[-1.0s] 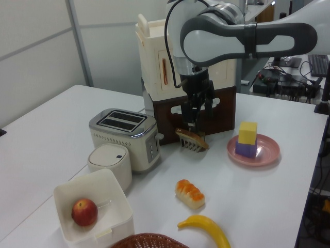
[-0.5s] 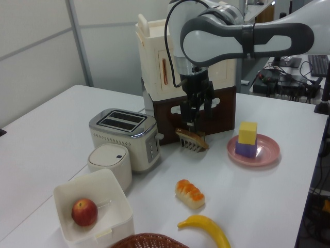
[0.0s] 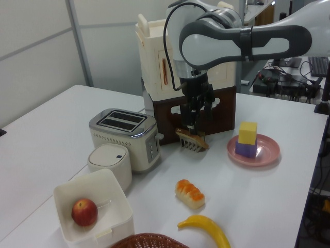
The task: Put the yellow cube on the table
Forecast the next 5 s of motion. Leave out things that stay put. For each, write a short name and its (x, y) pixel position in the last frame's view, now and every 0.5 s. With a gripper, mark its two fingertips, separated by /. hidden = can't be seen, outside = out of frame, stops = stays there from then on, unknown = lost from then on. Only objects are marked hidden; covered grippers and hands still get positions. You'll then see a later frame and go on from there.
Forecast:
gripper: (209, 118)/(195, 133) (209, 120)/(195, 135) (209, 120)/(195, 135) (209, 120)/(195, 135) (209, 121)/(195, 136) (234, 104)/(223, 116) (251, 94)/(243, 107) (248, 116)/(244, 131) (248, 117)/(244, 131) (250, 119)/(246, 133) (250, 125)/(248, 134)

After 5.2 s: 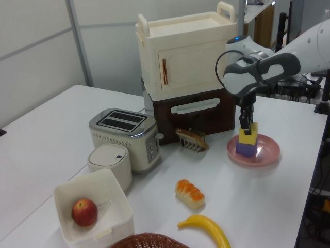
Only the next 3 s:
yellow cube: (249, 133) (228, 133) (203, 168) (202, 177) stops
gripper: (251, 125)/(249, 133) (232, 124)/(228, 131) (207, 158)/(202, 168) (206, 165)/(200, 177) (207, 160)/(198, 177) (198, 152)/(186, 170) (211, 116)/(196, 133)

